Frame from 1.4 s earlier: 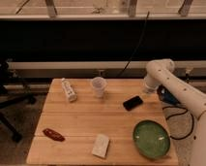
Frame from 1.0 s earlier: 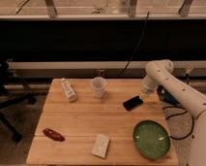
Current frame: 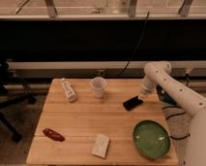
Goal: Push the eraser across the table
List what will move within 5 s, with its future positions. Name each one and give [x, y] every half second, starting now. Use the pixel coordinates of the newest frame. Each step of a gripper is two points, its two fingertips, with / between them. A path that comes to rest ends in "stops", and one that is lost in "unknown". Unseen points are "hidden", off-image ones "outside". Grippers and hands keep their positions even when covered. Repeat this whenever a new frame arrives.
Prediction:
black eraser: [133, 103] [133, 103] [133, 103] [133, 103] [133, 103] [133, 103] [133, 103] [133, 103] [132, 104] [130, 104] [128, 105]
robot's right gripper: [139, 100]/[139, 99] [140, 99]/[140, 98] [140, 98]/[140, 97] [142, 97]/[142, 96] [143, 97]/[143, 96] [143, 98]/[143, 97] [143, 99]/[143, 98] [143, 99]/[143, 98] [137, 99]/[137, 99] [134, 101]/[134, 100] [130, 102]/[130, 101]

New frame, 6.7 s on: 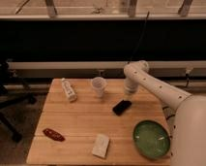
black eraser: [122, 107] [122, 107] [122, 107] [122, 107] [121, 107] [117, 109] [113, 111] [112, 112] [111, 112] [108, 113] [104, 115]
robot's right gripper: [125, 101]/[125, 100] [126, 99]/[126, 98] [129, 99]/[128, 98] [130, 101]/[130, 100] [131, 103]/[131, 102] [125, 104]/[125, 103] [121, 105]/[121, 104] [121, 106]/[121, 105] [122, 109]/[122, 108] [120, 111]/[119, 111] [117, 113]/[116, 112]

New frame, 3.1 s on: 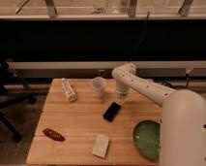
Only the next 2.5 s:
black eraser: [112, 112] [112, 112] [110, 113] [108, 114] [103, 115] [99, 117]
robot's right gripper: [120, 105]/[119, 104] [122, 106]/[122, 105] [122, 109]/[121, 108] [119, 112]/[119, 111] [115, 113]/[114, 112] [112, 115]/[111, 114]

